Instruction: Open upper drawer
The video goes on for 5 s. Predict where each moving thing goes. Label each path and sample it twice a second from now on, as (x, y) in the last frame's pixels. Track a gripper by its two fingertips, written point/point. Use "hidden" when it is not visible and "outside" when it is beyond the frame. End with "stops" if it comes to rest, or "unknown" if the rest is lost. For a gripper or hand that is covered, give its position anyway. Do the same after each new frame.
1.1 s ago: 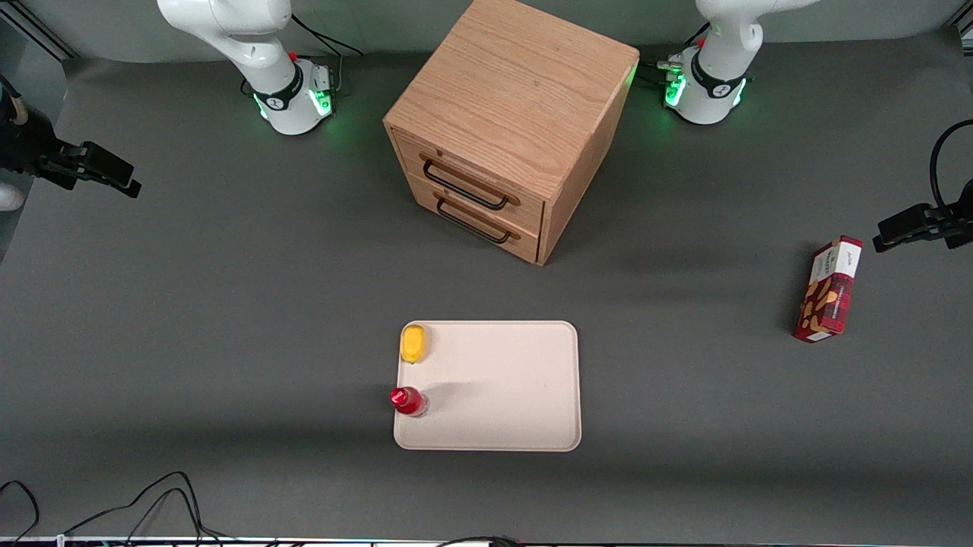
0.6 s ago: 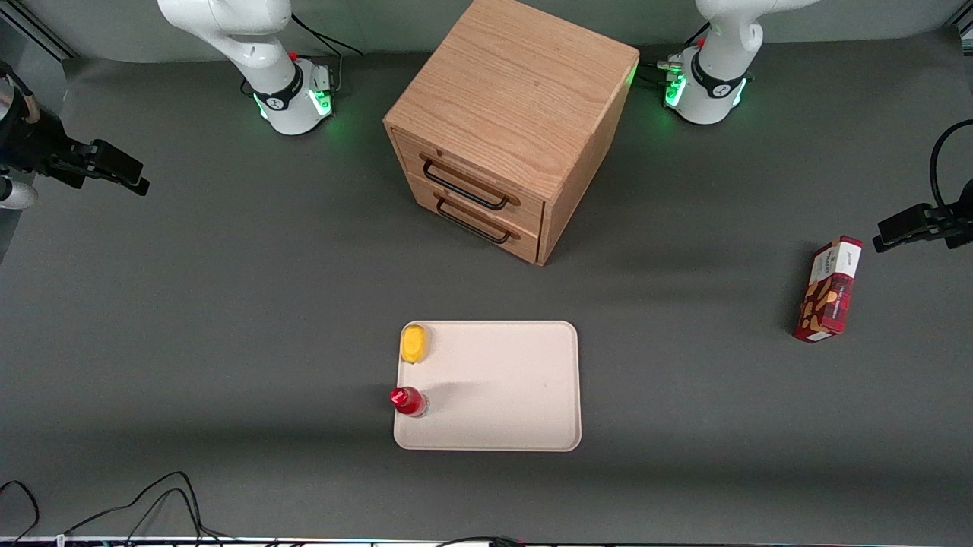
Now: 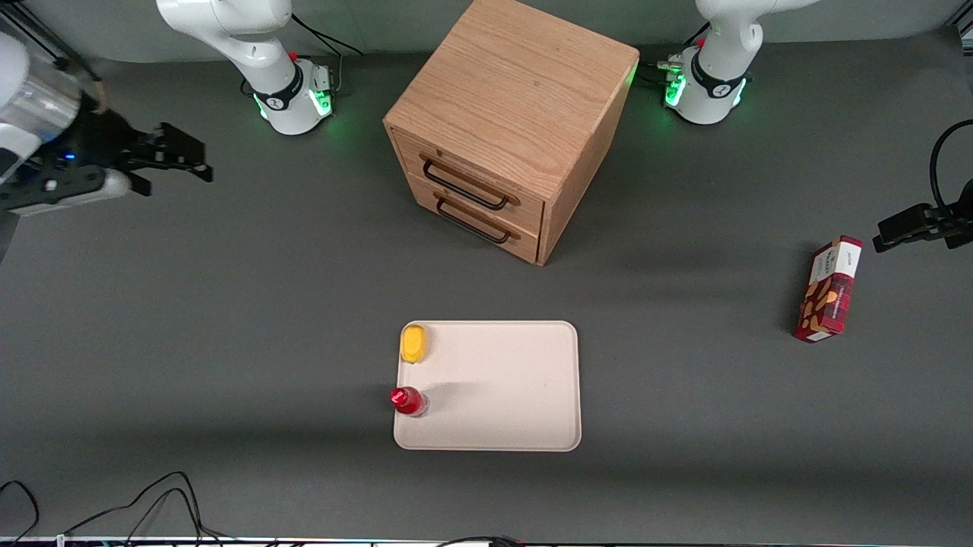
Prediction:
upper wooden drawer: (503, 128) (503, 128) (503, 128) (503, 128) (503, 128) (502, 130) (494, 143) (479, 168) (466, 188) (454, 207) (441, 227)
gripper: (157, 190)/(213, 176) (267, 192)/(306, 151) (386, 219)/(413, 177) (417, 228)/(442, 189) (434, 222)/(459, 185) (442, 219)/(468, 183) (435, 241)/(461, 206) (414, 269)/(442, 237) (406, 288)/(436, 256) (382, 305)/(412, 275) (365, 324)/(396, 295)

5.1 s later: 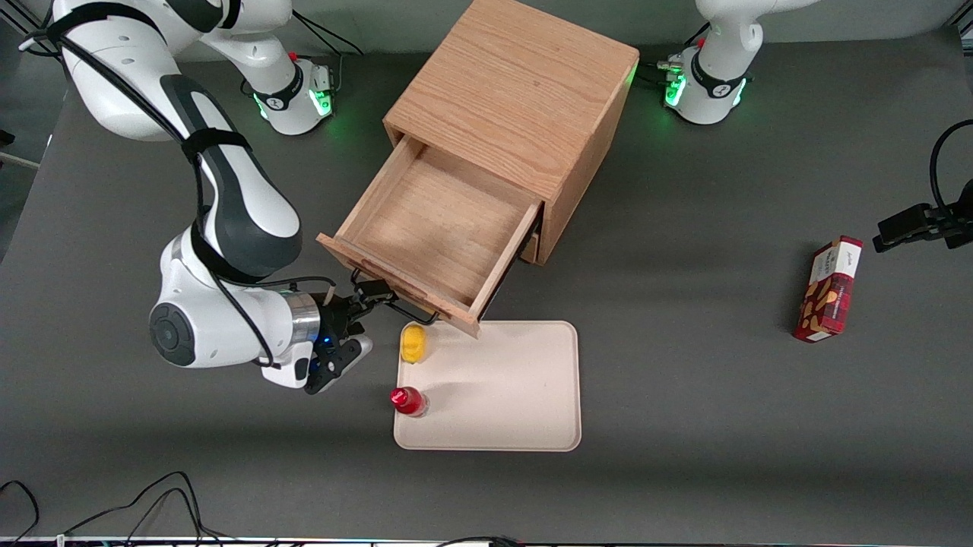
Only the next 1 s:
gripper: (363, 328)/(395, 298) (344, 346)/(375, 314) (266, 313)/(308, 271)

